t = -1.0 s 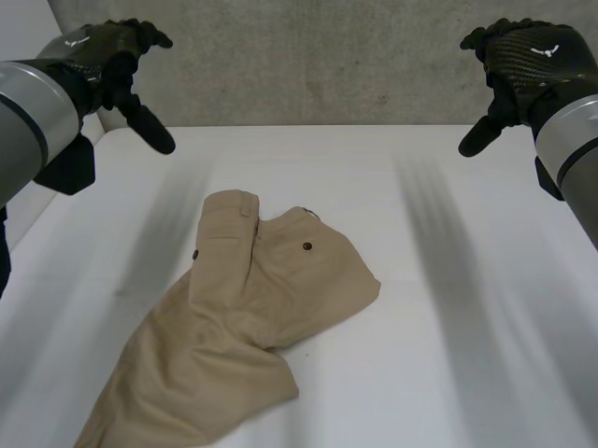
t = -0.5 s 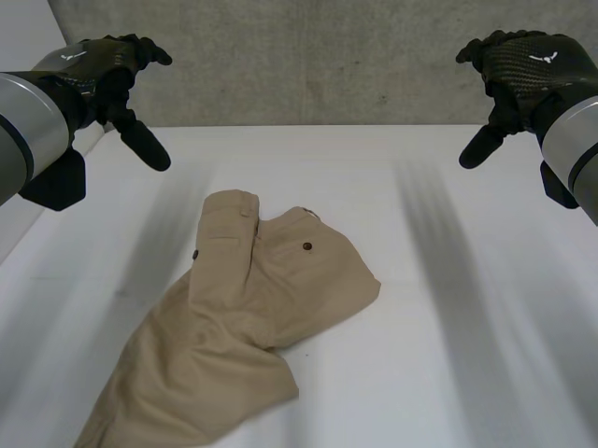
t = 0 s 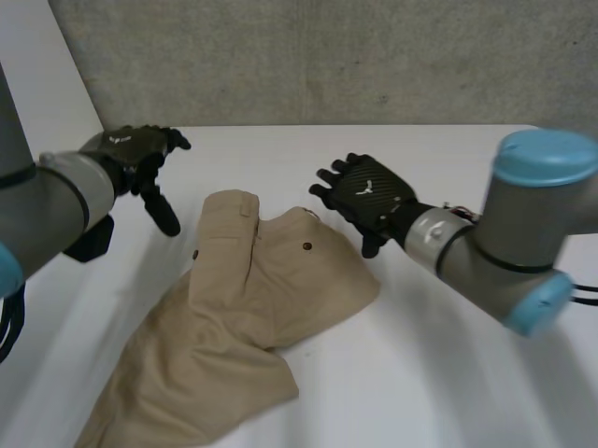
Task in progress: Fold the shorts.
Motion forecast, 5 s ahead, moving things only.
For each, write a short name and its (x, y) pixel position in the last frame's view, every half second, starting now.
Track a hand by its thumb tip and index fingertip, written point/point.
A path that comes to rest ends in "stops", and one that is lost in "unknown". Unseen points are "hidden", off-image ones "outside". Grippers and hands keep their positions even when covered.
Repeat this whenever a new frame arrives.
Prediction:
khaki shorts: (229, 324) (229, 324) (232, 338) (267, 347) (267, 347) (267, 347) (283, 321) (288, 308) (285, 316) (285, 257) (238, 28)
left black robot hand: (175, 231)/(189, 147) (168, 336)/(182, 244) (168, 336)/(182, 244) (165, 333)/(179, 241) (132, 346)/(144, 258) (138, 368)/(149, 304) (164, 247)/(173, 214) (165, 194)/(176, 175) (161, 214)/(172, 195) (161, 157)/(178, 126) outside
right black robot hand: (368, 254)/(311, 189) (336, 265)/(299, 239) (374, 311)/(337, 287) (483, 368)/(412, 311) (355, 266)/(305, 214) (307, 282)/(271, 245) (320, 217)/(292, 181) (315, 228)/(281, 178) (293, 268)/(255, 212) (316, 149)/(295, 126) outside

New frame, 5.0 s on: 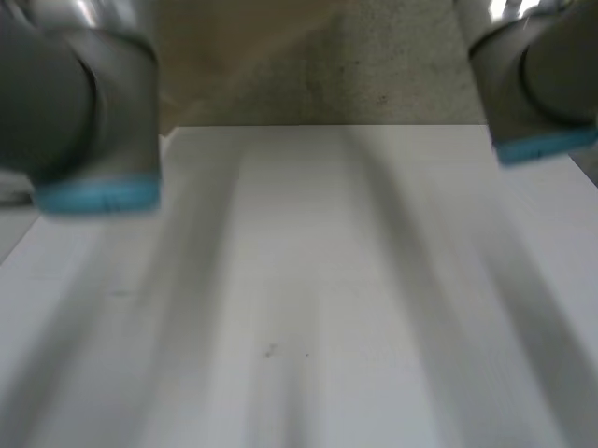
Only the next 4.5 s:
khaki shorts: (238, 28) (285, 226) (295, 244) (295, 244) (300, 243) (314, 245) (327, 247) (337, 251) (345, 256) (353, 262)
left black robot hand: outside (245, 294)/(262, 254) (189, 330)/(210, 258) (189, 343)/(203, 298) (198, 308)/(208, 280) (217, 248)/(228, 217) (237, 187)/(247, 154) (241, 168)/(251, 119) (235, 175)/(244, 102) (229, 182)/(238, 85)
right black robot hand: outside (393, 259)/(373, 232) (422, 283)/(411, 263) (423, 287)/(414, 268) (424, 271)/(415, 251) (425, 231)/(415, 210) (425, 191)/(415, 168) (432, 185)/(419, 160) (443, 201)/(426, 174) (454, 217)/(433, 188)

